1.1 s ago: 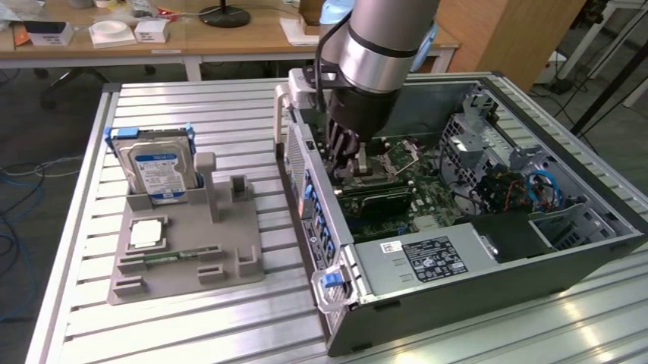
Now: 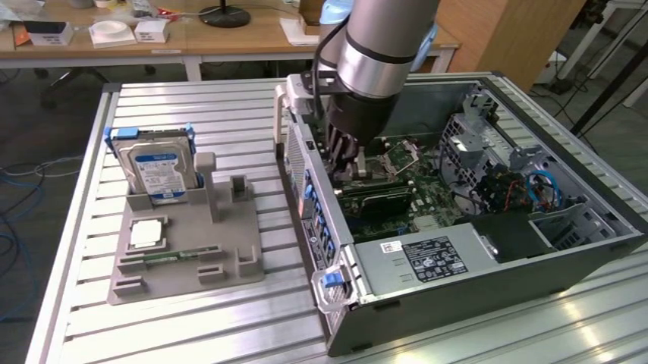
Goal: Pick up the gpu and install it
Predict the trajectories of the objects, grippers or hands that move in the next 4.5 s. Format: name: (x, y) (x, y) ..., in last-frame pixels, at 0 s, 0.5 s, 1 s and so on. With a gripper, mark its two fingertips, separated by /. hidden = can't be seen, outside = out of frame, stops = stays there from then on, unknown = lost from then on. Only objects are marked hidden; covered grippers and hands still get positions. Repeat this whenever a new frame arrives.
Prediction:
gripper: (333, 185)/(333, 185) (331, 185)/(331, 186) (331, 185)/(331, 186) (331, 183)/(331, 183) (329, 183)/(330, 183) (328, 185)/(328, 186) (328, 186)/(328, 186) (330, 183)/(330, 183) (337, 182)/(337, 182) (348, 180)/(348, 180)

